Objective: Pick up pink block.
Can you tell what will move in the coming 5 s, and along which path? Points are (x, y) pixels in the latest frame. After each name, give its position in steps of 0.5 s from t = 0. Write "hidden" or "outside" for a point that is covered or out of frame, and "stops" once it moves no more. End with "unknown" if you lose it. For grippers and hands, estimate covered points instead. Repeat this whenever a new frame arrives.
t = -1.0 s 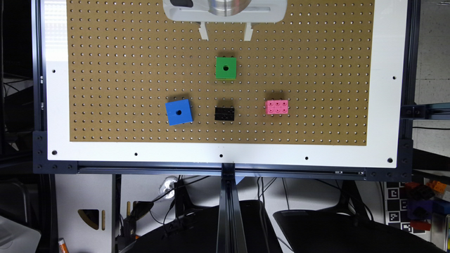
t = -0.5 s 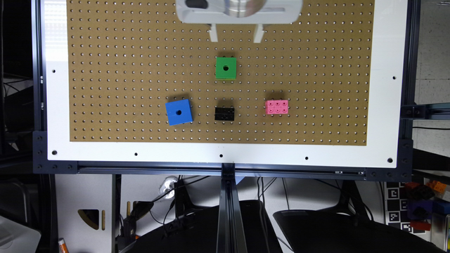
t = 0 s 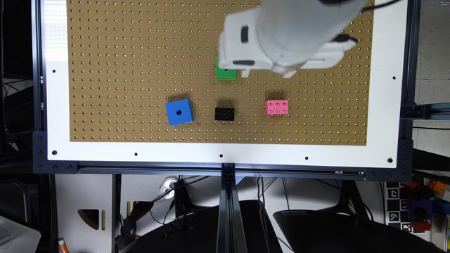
gripper: (266, 72) (285, 85) (286, 85) (282, 90) (278, 94) (281, 100) (279, 106) (280, 109) (278, 108) (277, 108) (282, 106)

